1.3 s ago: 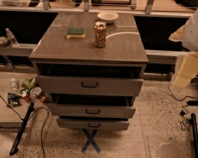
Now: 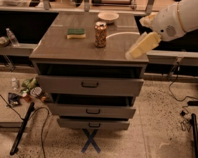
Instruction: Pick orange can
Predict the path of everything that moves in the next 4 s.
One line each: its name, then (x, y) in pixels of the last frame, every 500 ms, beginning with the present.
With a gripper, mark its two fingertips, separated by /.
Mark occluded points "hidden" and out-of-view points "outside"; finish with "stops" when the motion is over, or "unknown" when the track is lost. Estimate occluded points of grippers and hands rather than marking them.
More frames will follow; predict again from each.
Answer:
orange can: (100, 34) (100, 34) (100, 34) (100, 34) (100, 34) (100, 34) (100, 32) (101, 30) (100, 21)
robot gripper: (127, 56)/(140, 21) (116, 44)/(137, 15) (109, 45)/(134, 20) (104, 48)/(129, 27) (98, 46)/(122, 27) (93, 43)/(115, 27) (91, 37)/(108, 26) (92, 30)/(101, 24) (91, 19)/(98, 16)

